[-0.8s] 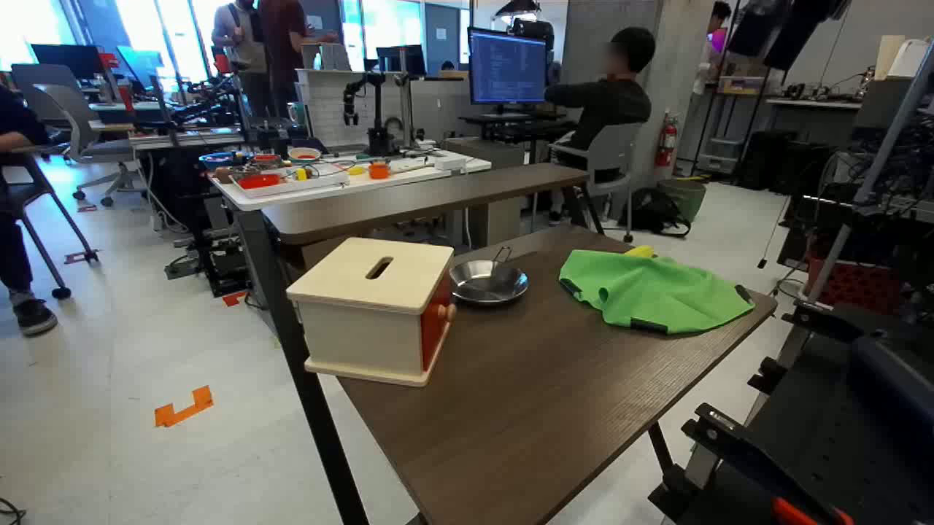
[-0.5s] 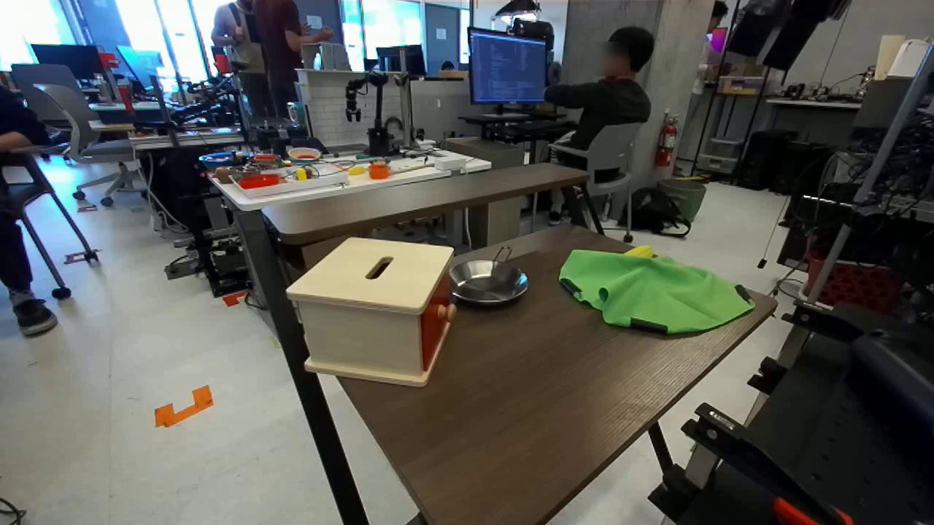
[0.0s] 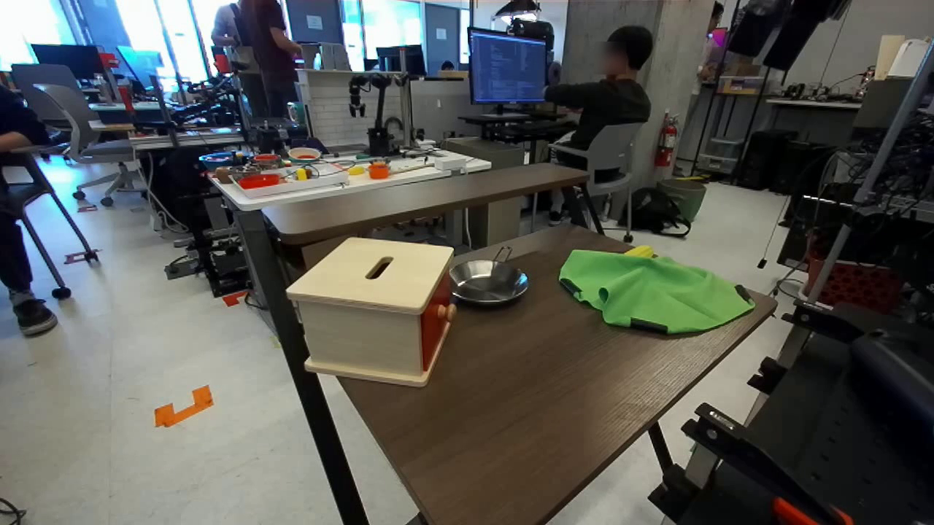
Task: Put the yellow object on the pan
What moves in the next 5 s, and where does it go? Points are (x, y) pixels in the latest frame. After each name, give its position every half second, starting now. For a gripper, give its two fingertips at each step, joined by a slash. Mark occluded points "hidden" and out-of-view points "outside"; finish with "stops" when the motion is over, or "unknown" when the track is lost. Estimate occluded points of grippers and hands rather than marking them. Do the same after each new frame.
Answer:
gripper: (775, 66)/(745, 54) (775, 66)/(745, 54) (776, 68)/(743, 57) (741, 95)/(692, 89) (698, 148)/(644, 146) (697, 202)/(639, 198) (714, 234)/(653, 226) (696, 242)/(641, 232) (689, 249)/(638, 238) (678, 250)/(630, 239) (669, 255)/(627, 245)

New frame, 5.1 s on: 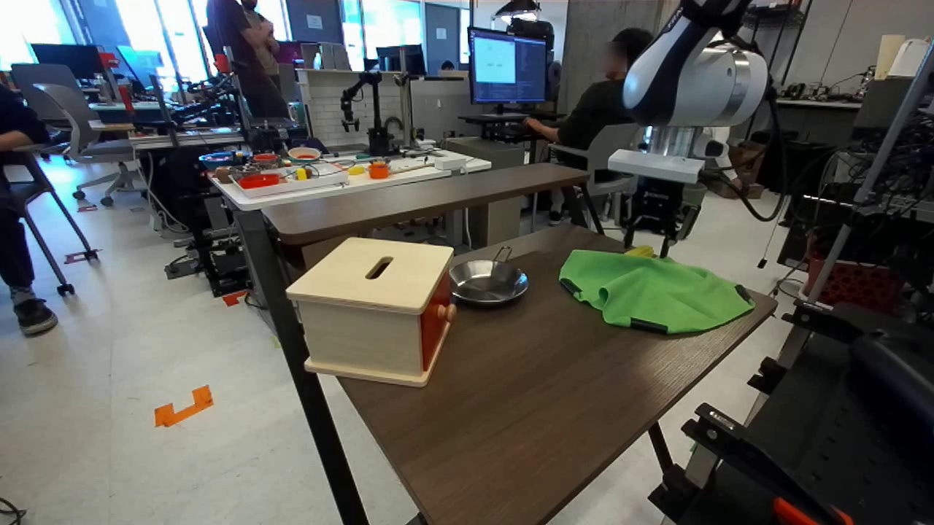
yellow pear-shaped toy: (638, 255) (639, 255) (638, 246) (583, 212) (528, 178) (490, 166) (485, 200) (475, 237) (482, 270) (483, 280) (476, 283)
gripper: (664, 257)/(629, 248) (653, 260)/(638, 256) (649, 250)/(638, 247) (614, 190)/(603, 186) (542, 151)/(530, 146) (492, 162)/(479, 156) (493, 197)/(480, 192) (482, 236)/(468, 233) (488, 268)/(475, 265) (496, 275)/(481, 272) (514, 270)/(474, 263)

